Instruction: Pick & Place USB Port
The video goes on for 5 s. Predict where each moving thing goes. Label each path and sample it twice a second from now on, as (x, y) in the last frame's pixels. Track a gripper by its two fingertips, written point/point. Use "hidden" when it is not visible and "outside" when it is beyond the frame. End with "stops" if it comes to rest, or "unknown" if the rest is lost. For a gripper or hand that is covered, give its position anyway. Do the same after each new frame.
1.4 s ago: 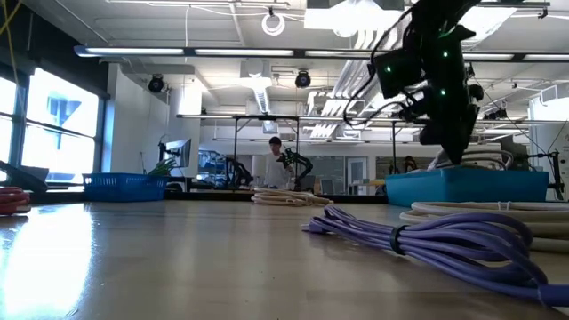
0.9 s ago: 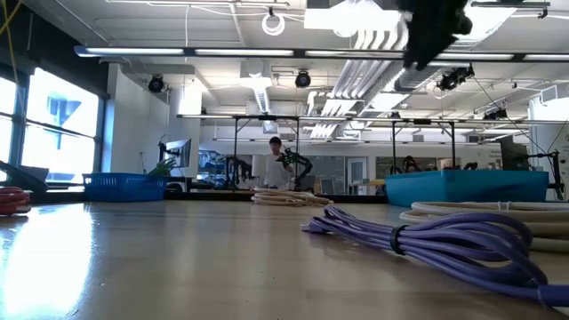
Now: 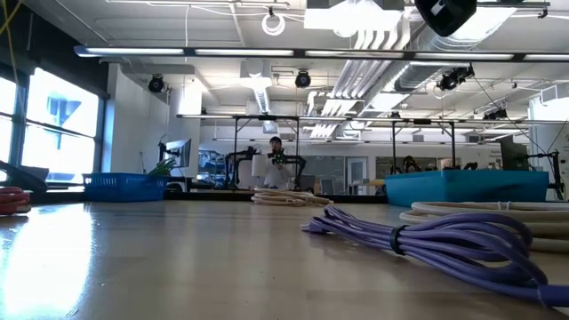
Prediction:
robot's left gripper: outside outside (81, 24)/(48, 5) (41, 78)/outside (58, 79)/(16, 70) (58, 79)/(15, 70) (61, 78)/(19, 68) (79, 77)/(41, 68) (85, 76)/(49, 67) (91, 75)/(56, 68) (96, 74)/(62, 67)
robot's right gripper: outside outside (458, 39)/(401, 62) (472, 93)/(380, 85) outside outside outside/(386, 31) (374, 61)/(391, 123) (350, 144)/(370, 183) (359, 224)/(374, 238) (361, 257)/(371, 255)

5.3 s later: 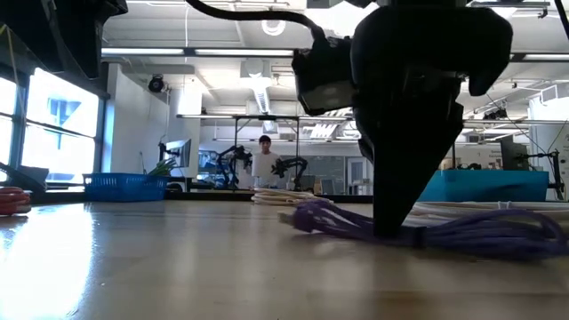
purple bundled cable: (427, 231) (417, 192) (411, 169) hidden hidden hidden hidden hidden hidden hidden (366, 4)
off-white coiled cable: (500, 220) (506, 217) (510, 215) stops
robot's left gripper: (96, 74)/(63, 66) (103, 73)/(73, 67) (190, 52)/(171, 51) outside outside outside outside outside outside outside outside
robot's right gripper: (378, 260)/(377, 256) (369, 239)/(368, 239) (381, 105)/(381, 105) outside outside outside outside outside outside outside outside

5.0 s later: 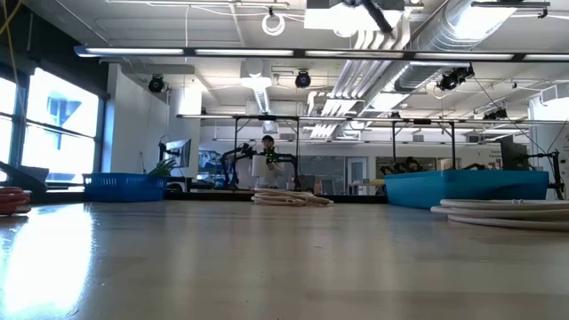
purple bundled cable: (366, 4) (350, 7) (333, 9) (284, 16) (230, 26) (168, 71) (132, 96) (126, 122) (126, 149) (127, 162) (134, 168)
robot's left gripper: outside outside outside outside outside (160, 56)/(160, 57) (141, 84)/(142, 85) (139, 108)/(140, 109) (134, 137)/(134, 138) (131, 149)/(132, 151) (127, 144)/(128, 150)
robot's right gripper: outside outside outside outside (308, 57)/(301, 52) (269, 149)/(263, 146) (287, 186)/(279, 178) (303, 223)/(295, 215) (303, 228)/(296, 222) (306, 231)/(300, 224) (307, 232)/(300, 225)

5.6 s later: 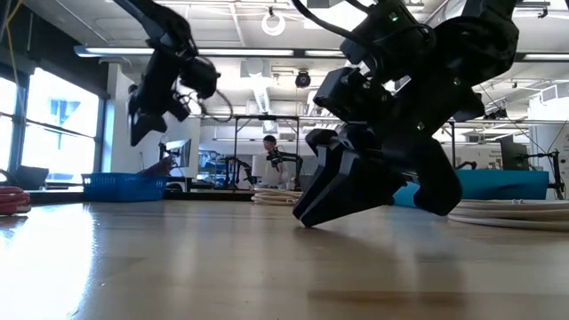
beige coiled cable: (291, 197) (291, 197) (291, 197) (291, 197) (291, 197) (289, 196) (286, 192) (283, 188) (286, 177) (292, 160) (299, 144)
robot's left gripper: (134, 134)/(135, 142) (236, 121)/(229, 126) (239, 135)/(225, 142) (256, 146)/(244, 154) (268, 171)/(256, 177) (266, 188)/(252, 192) (260, 205)/(259, 206) (256, 190)/(255, 190) (268, 140)/(267, 140) (272, 134)/(272, 134) (273, 135)/(273, 135)
robot's right gripper: (306, 232)/(300, 224) (307, 176)/(306, 168) (309, 127)/(310, 122) (307, 126)/(308, 122) (311, 131)/(312, 127) (313, 134)/(314, 129) (313, 134)/(314, 130) (325, 124)/(327, 117) (339, 129)/(340, 121) (320, 86)/(321, 80) (322, 90)/(323, 84)

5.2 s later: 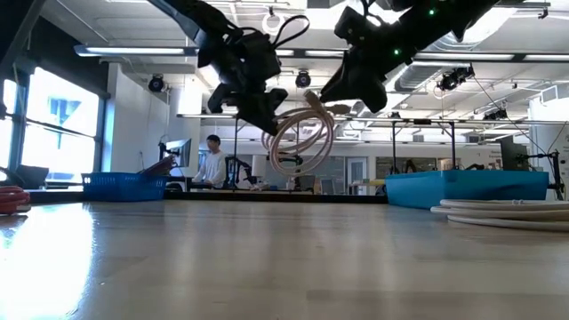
beige coiled cable: (301, 137) (301, 138) (298, 143) (299, 155) (332, 148) (383, 122) (429, 141) (438, 150) (434, 166) (433, 178) (439, 181)
robot's left gripper: (276, 134)/(275, 134) (278, 134)/(277, 134) (282, 129)/(282, 129) (285, 132)/(282, 133) (282, 115)/(276, 118) (272, 118)/(265, 120) (265, 123)/(257, 124) (264, 123)/(257, 124) (264, 123)/(256, 123) (263, 123)/(256, 123) (217, 138)/(208, 138)
robot's right gripper: (321, 97)/(321, 92) (324, 109)/(324, 104) (320, 114)/(320, 109) (321, 127)/(321, 126) (345, 124)/(345, 123) (391, 80)/(391, 79) (437, 109)/(438, 108) (441, 114)/(442, 113) (433, 153)/(435, 150) (422, 149)/(429, 139) (402, 128)/(410, 114)

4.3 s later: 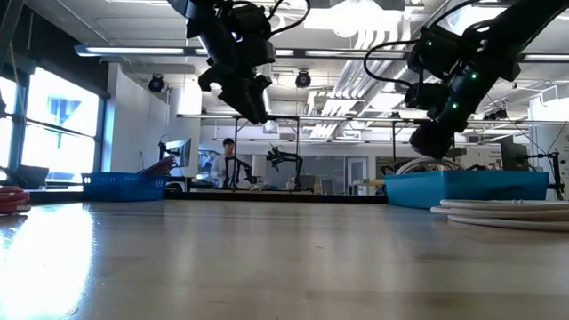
robot's left gripper: (264, 123)/(256, 123) (243, 132)/(236, 134) (167, 131)/(158, 124) (110, 102)/(92, 93) (33, 71)/(3, 59) outside outside outside outside outside outside
robot's right gripper: (423, 151)/(428, 145) (416, 139)/(424, 125) (384, 116)/(393, 103) (372, 114)/(379, 103) (350, 75)/(346, 71) (356, 57)/(348, 58) (380, 39)/(364, 42) (393, 48)/(374, 48) stops

